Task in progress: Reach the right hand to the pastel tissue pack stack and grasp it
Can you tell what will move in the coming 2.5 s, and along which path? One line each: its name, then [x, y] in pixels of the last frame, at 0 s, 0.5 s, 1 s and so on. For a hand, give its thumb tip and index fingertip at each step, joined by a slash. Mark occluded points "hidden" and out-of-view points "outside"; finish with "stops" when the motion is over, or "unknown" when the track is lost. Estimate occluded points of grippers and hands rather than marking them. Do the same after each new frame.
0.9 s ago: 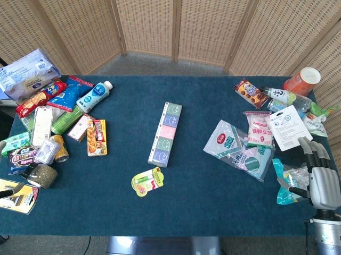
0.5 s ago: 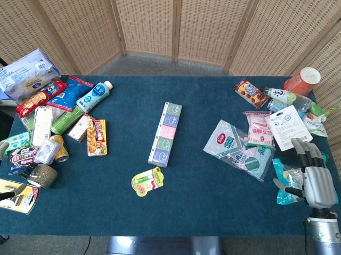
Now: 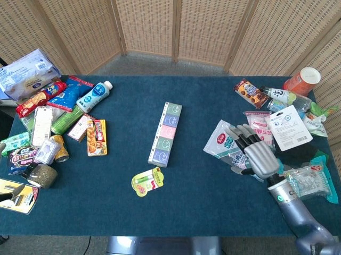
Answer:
pastel tissue pack stack: [165, 134] [165, 134] [165, 134] [165, 134] [172, 137] [175, 137]
left robot hand: [24, 185]/[5, 144] [21, 183]/[2, 143] [18, 182]/[0, 142] [19, 181]/[0, 141] [19, 181]/[0, 141] [23, 182]/[4, 142]
right robot hand: [232, 168]/[225, 130] [204, 162]/[188, 132] [181, 157]/[154, 135] [171, 155]/[147, 145] [180, 160]/[157, 157] [183, 158]/[160, 155]

